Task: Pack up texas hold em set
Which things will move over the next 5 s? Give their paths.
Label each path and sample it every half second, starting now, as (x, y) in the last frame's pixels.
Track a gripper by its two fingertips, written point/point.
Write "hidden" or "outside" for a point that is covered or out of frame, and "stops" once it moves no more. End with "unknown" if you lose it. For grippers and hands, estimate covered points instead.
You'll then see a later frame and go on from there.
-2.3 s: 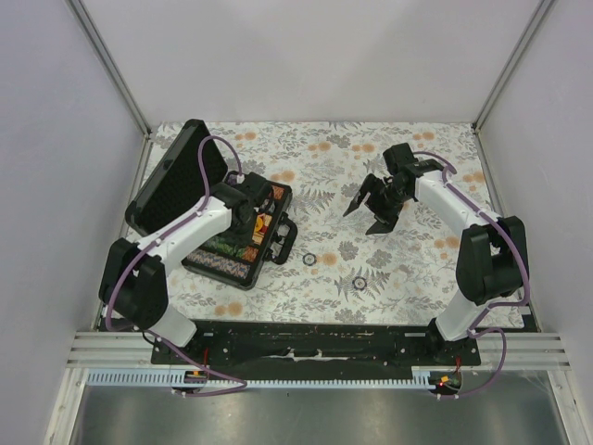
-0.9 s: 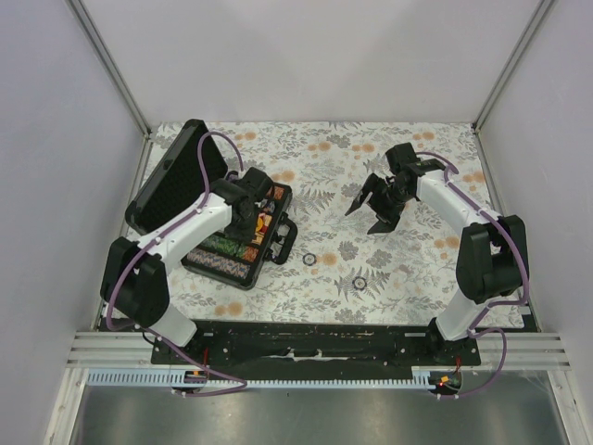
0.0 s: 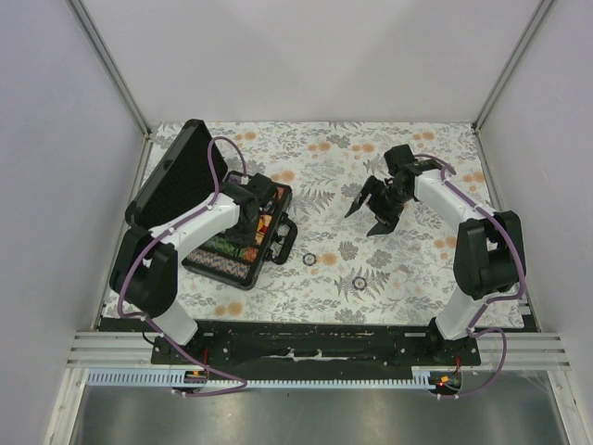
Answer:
small silver key: (404, 269) (404, 269) (404, 269) (404, 269) (404, 269) (404, 269) (391, 253) (371, 235) (341, 216) hidden hidden
robot's left gripper: (236, 246)/(239, 246) (235, 231)/(244, 232) (263, 222)/(286, 225) (275, 237)/(298, 241) (278, 235)/(301, 239) (276, 235)/(299, 240) (268, 230)/(291, 234) (257, 225)/(281, 229) (234, 216)/(260, 216) (207, 213)/(234, 208) (204, 213)/(230, 208)
robot's right gripper: (347, 216)/(367, 233) (348, 217)/(368, 234) (363, 238)/(388, 250) (375, 248)/(401, 259) (388, 260)/(411, 273) (392, 265)/(403, 272) (391, 255)/(397, 259) (375, 236)/(375, 236) (304, 206)/(304, 206) (241, 214)/(241, 214) (231, 223)/(232, 222)

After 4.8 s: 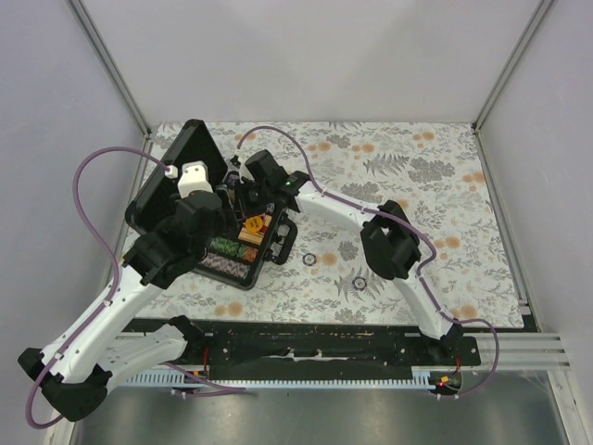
small silver key: hidden hidden (414, 248) (414, 248) (414, 248) (414, 248) (414, 248) (402, 236) hidden hidden (239, 219)
robot's left gripper: (205, 213)/(231, 208) (202, 213)/(229, 208) (205, 205)/(231, 199) (226, 195)/(251, 190) (232, 195)/(257, 190) (235, 196)/(260, 192) (233, 195)/(259, 192) (234, 186)/(260, 183) (223, 189)/(250, 185) (203, 196)/(229, 191) (200, 200)/(226, 195)
robot's right gripper: (232, 219)/(232, 219) (230, 223)/(237, 221) (255, 198)/(271, 195) (347, 181)/(370, 184) (388, 210)/(413, 223) (402, 224)/(426, 237) (404, 241)/(421, 252) (410, 243)/(410, 243) (342, 197)/(342, 197) (259, 200)/(259, 200) (236, 212)/(240, 210)

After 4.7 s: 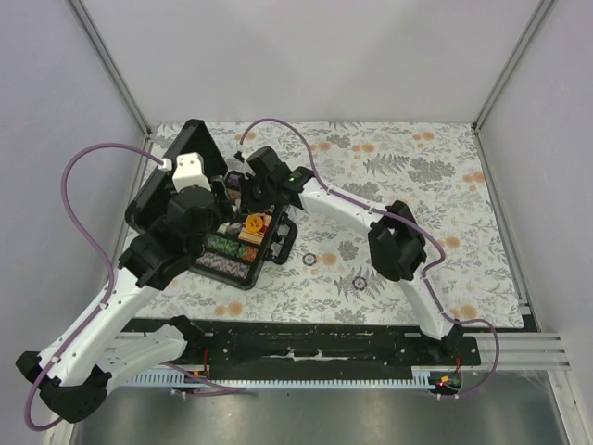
robot's left gripper: (200, 199)/(227, 195) (198, 200)/(225, 195) (211, 201)/(237, 198) (238, 215)/(263, 216) (267, 225)/(291, 224) (296, 221)/(318, 217) (307, 231)/(329, 228) (304, 232)/(326, 230) (295, 240)/(318, 240) stops
robot's right gripper: (242, 211)/(242, 211) (236, 211)/(242, 209) (262, 205)/(272, 203) (329, 237)/(349, 236) (344, 257)/(366, 255) (345, 263)/(368, 261) (352, 263)/(376, 264) (359, 259)/(384, 264) (359, 275)/(382, 279) (350, 284)/(371, 286) (352, 283)/(365, 284)

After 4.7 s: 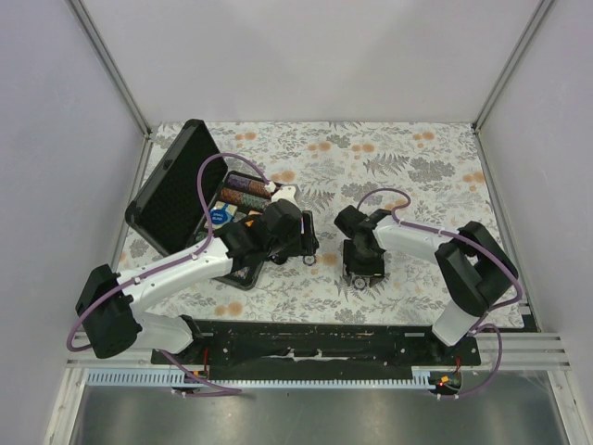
blue and white poker chip: (359, 283) (357, 278) (351, 267) (342, 250) (334, 245) (330, 243) (329, 243) hidden hidden hidden hidden
robot's left gripper: (295, 244)/(317, 244) (294, 247)/(319, 247) (299, 258)/(324, 262) (313, 258)/(336, 263) (318, 244)/(334, 245) (328, 242)/(332, 242) (326, 244)/(326, 244) (270, 255)/(270, 255) (245, 267)/(245, 267) (245, 263)/(245, 263) (271, 215)/(271, 215)
robot's right gripper: (350, 283)/(369, 284) (352, 283)/(365, 284) (347, 269)/(360, 271) (334, 242)/(345, 248) (330, 239)/(340, 247) (325, 237)/(334, 246) (322, 238)/(337, 251) (336, 243)/(355, 258) stops

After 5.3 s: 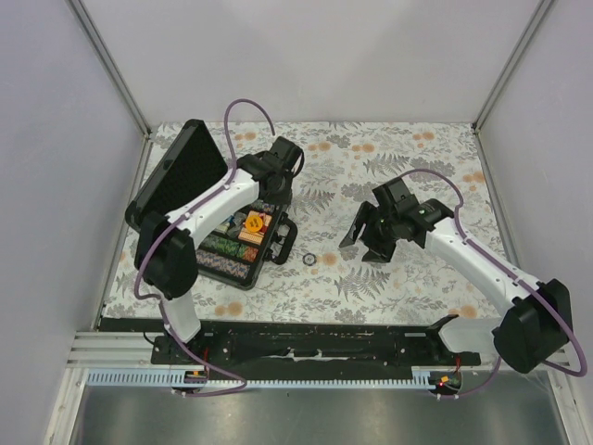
blue and white poker chip: (309, 259) (309, 259) (309, 259) (309, 259) (309, 259) (309, 259) (309, 259) (311, 255) (320, 231) (312, 224) (307, 222)
robot's left gripper: (279, 203)/(279, 203) (274, 202)/(274, 202) (268, 202)/(271, 203) (263, 199)/(274, 202) (257, 179)/(274, 180) (254, 196)/(271, 196) (252, 197)/(269, 197) (251, 207)/(276, 207) (266, 221)/(289, 224) (295, 227)/(311, 229) (299, 221)/(306, 221)
robot's right gripper: (341, 245)/(362, 258) (345, 238)/(366, 250) (345, 240)/(366, 252) (339, 238)/(362, 249) (304, 255)/(329, 254) (301, 262)/(322, 258) (303, 259)/(318, 256) (305, 257)/(317, 255) (316, 227)/(329, 229) (305, 220)/(316, 226) (301, 217)/(311, 225)

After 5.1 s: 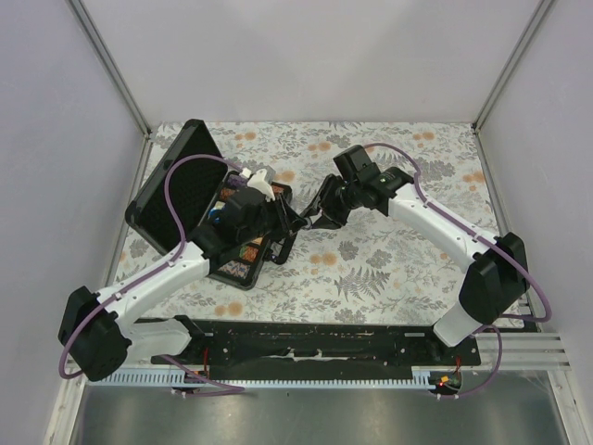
blue and white poker chip: (307, 222) (305, 222) (286, 201) hidden hidden hidden (272, 208) stops
robot's left gripper: (301, 221)/(305, 221) (304, 221)/(304, 221) (285, 200)/(285, 200) (270, 199)/(270, 199) (272, 201)/(272, 201) (267, 203)/(273, 204) (266, 186)/(276, 187) (253, 178)/(268, 180) (222, 153)/(253, 157) (178, 133)/(216, 135) (158, 140)/(195, 142)
robot's right gripper: (302, 217)/(312, 225) (302, 214)/(316, 226) (316, 221)/(338, 235) (330, 232)/(355, 243) (333, 229)/(360, 239) (333, 230)/(359, 241) (338, 230)/(365, 241) (385, 241)/(414, 254) (394, 241)/(426, 256) (387, 242)/(418, 255) (381, 242)/(411, 254)

